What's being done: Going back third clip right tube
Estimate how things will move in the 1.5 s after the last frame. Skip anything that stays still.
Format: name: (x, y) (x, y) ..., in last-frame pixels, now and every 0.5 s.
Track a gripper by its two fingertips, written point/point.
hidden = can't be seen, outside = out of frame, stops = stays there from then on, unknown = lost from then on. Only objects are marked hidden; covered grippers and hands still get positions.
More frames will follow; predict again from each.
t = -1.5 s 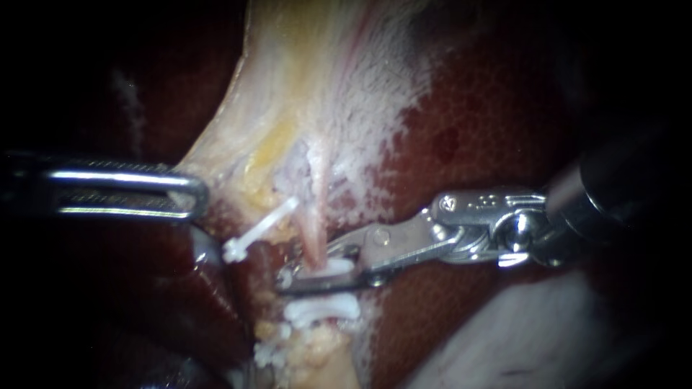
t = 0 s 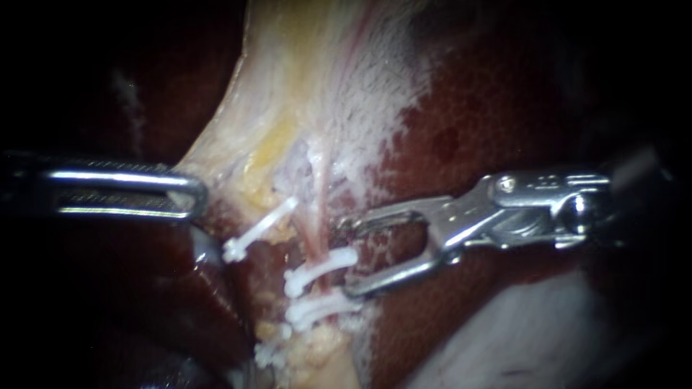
white surgical clip: (320, 270) (322, 265) (330, 258) (335, 259)
white surgical clip: (259, 229) (260, 223) (287, 221) (309, 226)
pale yellow gallbladder: (290, 112) (290, 109) (297, 108) (304, 110)
left gripper: (204, 190)/(200, 210) (205, 184)/(201, 203) (234, 198)/(229, 214) (257, 212)/(251, 228)
right gripper: (338, 224)/(346, 292) (399, 190)/(405, 267) (415, 186)/(422, 264) (418, 188)/(425, 267)

